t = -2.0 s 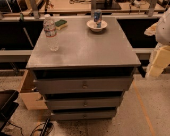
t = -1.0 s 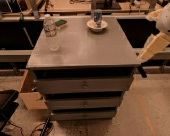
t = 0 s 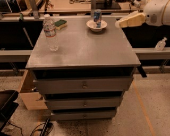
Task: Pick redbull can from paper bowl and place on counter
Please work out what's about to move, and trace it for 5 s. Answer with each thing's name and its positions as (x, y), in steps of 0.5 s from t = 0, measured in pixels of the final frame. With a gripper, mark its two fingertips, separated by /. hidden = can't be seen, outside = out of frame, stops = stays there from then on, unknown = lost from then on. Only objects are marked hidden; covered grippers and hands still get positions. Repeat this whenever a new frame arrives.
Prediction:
robot gripper with yellow fingers: (116, 25)/(146, 1) (116, 22)/(146, 3) (114, 20)/(144, 4) (112, 19)/(140, 6) (109, 18)/(136, 7) (106, 16)/(131, 6) (102, 15)/(125, 5) (99, 14)/(121, 6) (96, 14)/(117, 6) (93, 14)/(114, 7) (92, 15)/(110, 8)

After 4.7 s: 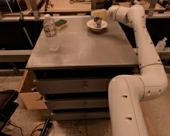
blue and silver Red Bull can: (98, 19) (98, 19) (98, 19) (98, 19) (98, 19) (98, 19) (101, 13) (107, 6) (108, 7) (107, 12) (106, 17)
robot gripper with yellow fingers: (92, 14)/(113, 7) (92, 15)/(109, 9) (92, 15)/(106, 11) (93, 16)/(102, 13) (93, 16)/(101, 13) (93, 16)/(100, 13) (97, 9)/(104, 6) (103, 1)/(110, 0) (104, 3)/(112, 2) (103, 8)/(111, 6) (101, 12)/(109, 10)

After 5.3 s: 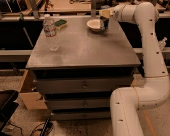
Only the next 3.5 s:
blue and silver Red Bull can: (105, 18) (105, 23) (104, 24) (100, 25) (96, 29) (95, 32) (94, 35) (93, 36)
robot gripper with yellow fingers: (100, 13)/(108, 10) (99, 17)/(108, 14) (98, 19)/(108, 15) (95, 20)/(105, 17) (92, 24)/(101, 21) (90, 27)/(99, 24) (89, 31)/(97, 28) (88, 31)/(97, 28)

